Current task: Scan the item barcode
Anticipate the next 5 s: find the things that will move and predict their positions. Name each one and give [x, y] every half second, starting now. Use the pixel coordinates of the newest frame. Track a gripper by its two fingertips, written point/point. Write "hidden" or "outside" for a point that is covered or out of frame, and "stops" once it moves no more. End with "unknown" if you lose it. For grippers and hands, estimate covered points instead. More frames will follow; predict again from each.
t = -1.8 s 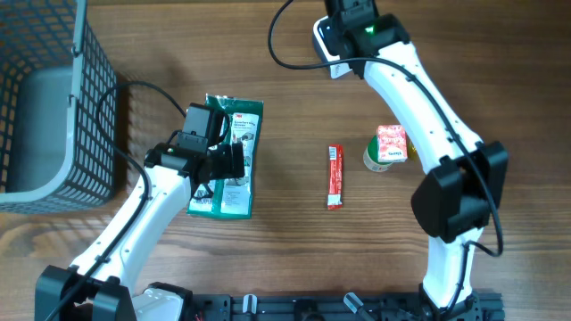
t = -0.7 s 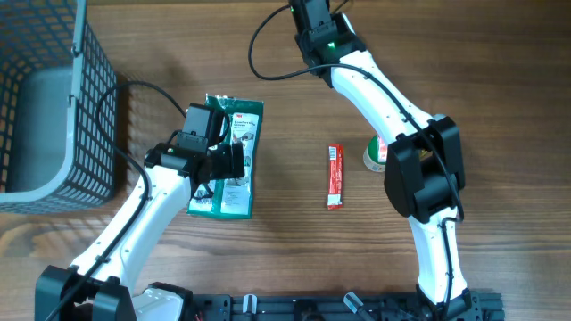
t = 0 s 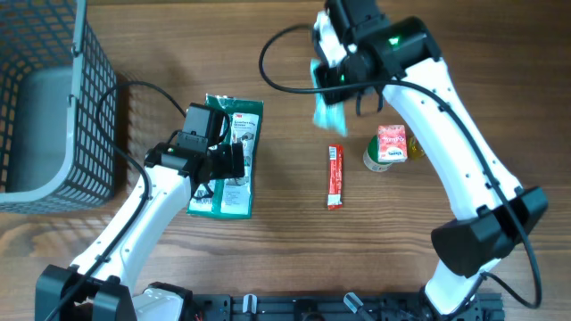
small light teal packet: [327, 96] [321, 176] [322, 179] [327, 180] [335, 176] [344, 172] [345, 170] stops
red stick sachet: [335, 177] [335, 177] [335, 177] [338, 173] [345, 168] [351, 163] hidden hidden hidden hidden hidden
robot's left gripper: [192, 162]/[235, 160] [192, 162]/[235, 160] [192, 162]/[235, 160] [192, 162]/[235, 160] [192, 162]/[235, 160] [192, 162]/[235, 160] [192, 162]/[235, 160] [192, 162]/[235, 160] [192, 162]/[235, 160] [185, 157]/[229, 155] [207, 138]/[208, 138]
robot's right gripper: [327, 98]/[332, 97] [321, 168]/[325, 167] [310, 159]/[336, 157] [283, 170]/[307, 167] [279, 183]/[303, 181] [306, 191]/[331, 190] [305, 185]/[331, 184] [302, 179]/[330, 179] [284, 178]/[323, 178] [279, 178]/[310, 180] [279, 179]/[310, 181]

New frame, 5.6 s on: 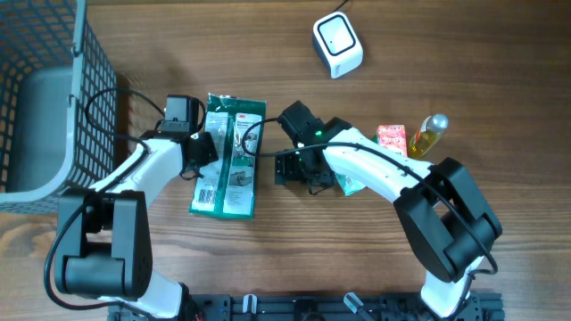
green 3M glove package: [228, 156] [235, 159] [238, 161] [253, 167] [265, 171] stops
robot's left gripper: [201, 155]/[201, 155] [208, 161]/[208, 161] [211, 163]/[211, 163] [228, 167]/[228, 167] [243, 171]/[244, 171] stops
robot's right gripper: [279, 179]/[310, 181] [267, 177]/[297, 181] [252, 181]/[273, 186] [247, 186]/[268, 191] [252, 188]/[268, 192] [255, 189]/[268, 192] [258, 189]/[267, 191] [264, 190]/[266, 190] stops

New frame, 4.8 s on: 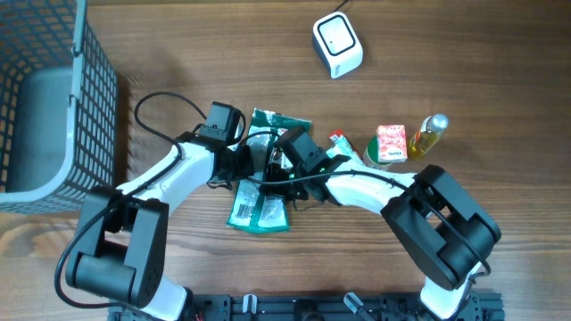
green 3M glove package: [269, 171] [269, 171] [269, 171] [271, 170] [279, 140] [282, 72] [289, 117] [290, 158] [285, 167] [281, 130] [296, 48]
robot's left gripper: [244, 171]/[244, 171] [223, 150]/[226, 149] [181, 144]/[221, 132] stops
robot's right gripper: [262, 190]/[263, 190] [262, 191]/[263, 191] [262, 191]/[263, 191] [262, 191]/[263, 191] [291, 143]/[291, 142] [308, 74]/[308, 74] [293, 140]/[294, 140] [288, 184]/[292, 182] [286, 184]/[294, 182] [288, 161]/[289, 161] [313, 58]/[314, 57]

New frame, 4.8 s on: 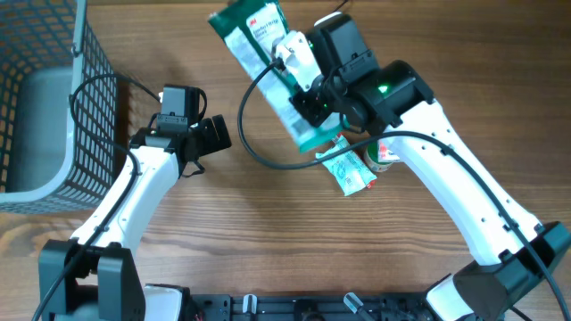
green 3M glove package: [277, 72] [323, 11] [323, 11] [303, 11] [306, 48] [310, 85] [298, 124] [289, 156] stops
robot's right gripper: [301, 88]/[301, 88] [314, 8]/[314, 7] [332, 6]/[332, 6] [307, 29]/[308, 28] [309, 38]/[309, 38] [312, 101]/[316, 100] [296, 154]/[312, 154] [290, 150]/[330, 149] [290, 150]/[330, 149] [287, 145]/[327, 143] [294, 122]/[338, 118]

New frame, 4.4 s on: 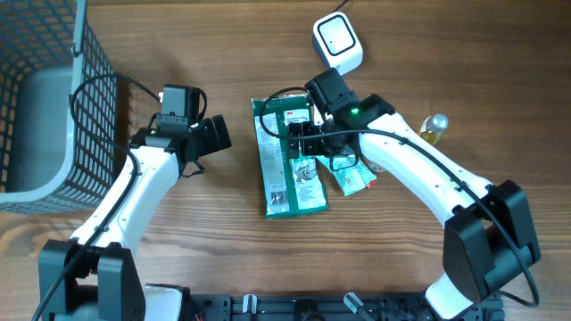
robot's right gripper: [289, 148]/[329, 147] [290, 128]/[332, 126] [378, 124]/[424, 114] [423, 152]/[470, 153] [429, 184]/[479, 191] [469, 135]/[549, 119] [423, 164]/[487, 148] [390, 173]/[438, 160] stops

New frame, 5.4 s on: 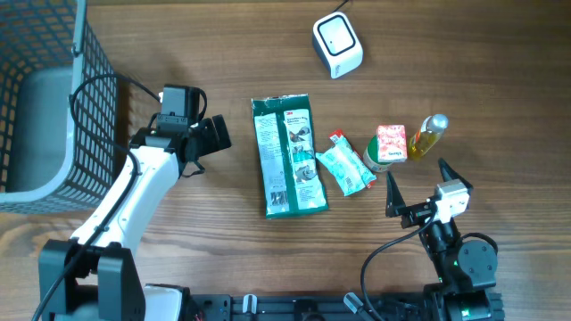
robot's left gripper: [181, 144]/[221, 132] [158, 120]/[204, 106] [129, 141]/[180, 129] [141, 196]/[189, 183] [145, 211]/[192, 199] [120, 161]/[173, 171] [157, 156]/[201, 163] [164, 169]/[210, 172] stops

